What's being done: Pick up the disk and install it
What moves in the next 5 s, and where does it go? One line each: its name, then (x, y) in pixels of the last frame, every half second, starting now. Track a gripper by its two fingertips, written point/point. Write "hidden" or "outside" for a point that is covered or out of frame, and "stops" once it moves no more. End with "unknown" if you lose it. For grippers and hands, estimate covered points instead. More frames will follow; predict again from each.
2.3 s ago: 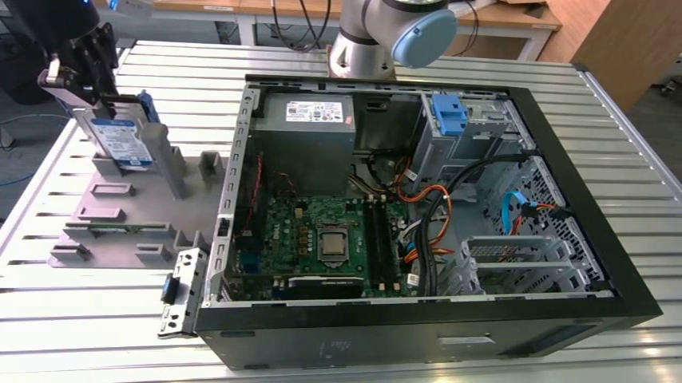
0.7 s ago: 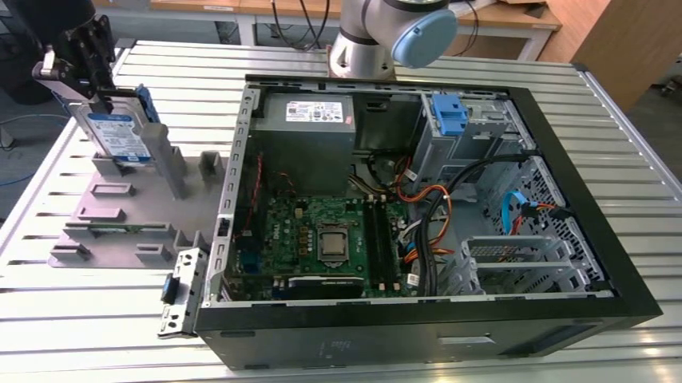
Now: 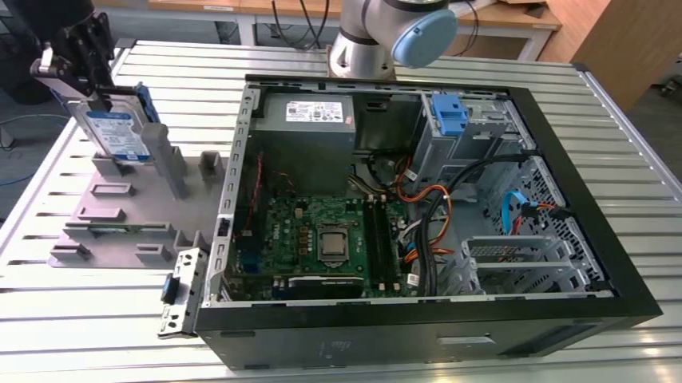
hard disk in blue caddy: (120, 128) (117, 121) (112, 113) (108, 106) (104, 98) (100, 91) (97, 85) (93, 77) (90, 71) (87, 67) (85, 62)
gripper: (102, 121)/(96, 134) (98, 115)/(92, 128) (92, 106)/(86, 119) (87, 98)/(80, 111) (82, 91)/(75, 104) (77, 83)/(70, 96) (73, 75)/(64, 89) (67, 67)/(59, 80) (62, 57)/(53, 71) (56, 49)/(47, 62) (56, 48)/(47, 62)

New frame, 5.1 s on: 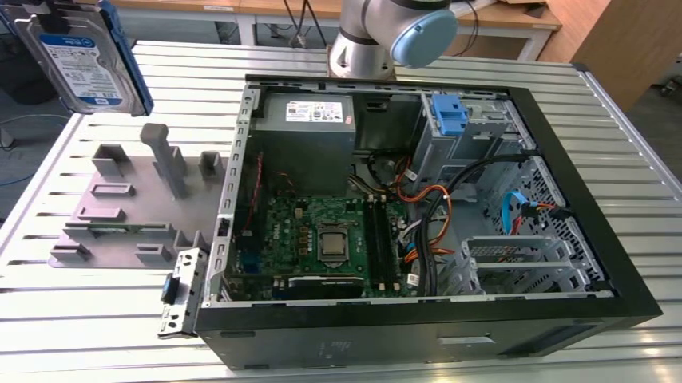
hard disk in blue caddy: (84, 61) (82, 57) (80, 54) (78, 50) (76, 47) (74, 42) (71, 35) (67, 28) (64, 22) stops
gripper: (56, 48)/(47, 62) (56, 48)/(47, 62) (54, 46)/(45, 59) (51, 42)/(42, 55) (47, 35)/(37, 49) (43, 29)/(32, 42) (38, 22)/(28, 35) (33, 15)/(22, 28) (28, 7)/(17, 20) (25, 2)/(13, 15) (25, 2)/(13, 15)

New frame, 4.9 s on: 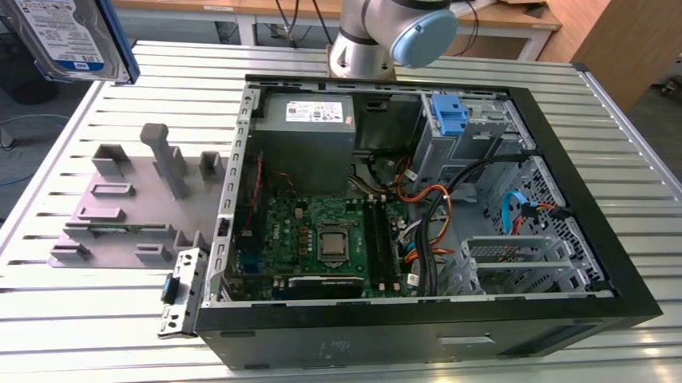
hard disk in blue caddy: (63, 18) (65, 18) (70, 18) (76, 19) (84, 19) (91, 19) (100, 20) (108, 20) (116, 20) (121, 20) (121, 20)
gripper: (25, 2)/(13, 15) (26, 2)/(15, 15) (32, 2)/(20, 14) (38, 1)/(27, 14) (46, 1)/(35, 14) (54, 1)/(44, 14) (63, 1)/(53, 13) (73, 0)/(63, 13) (82, 0)/(73, 13) stops

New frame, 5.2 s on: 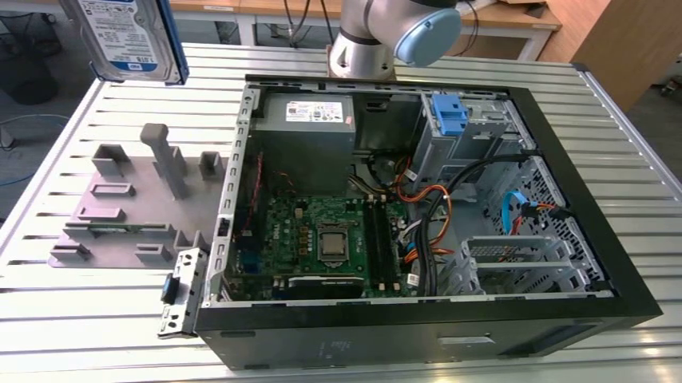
hard disk in blue caddy: (121, 20) (126, 20) (130, 20) (140, 20) (151, 20) (162, 21) (173, 21) (183, 21) (192, 22) (200, 22) (208, 22)
gripper: outside/(78, 11) outside/(78, 11) outside/(86, 11) outside/(97, 10) outside/(110, 10) outside/(123, 10) outside/(136, 9) outside/(147, 9) outside/(158, 9) outside/(167, 8) outside/(176, 8)

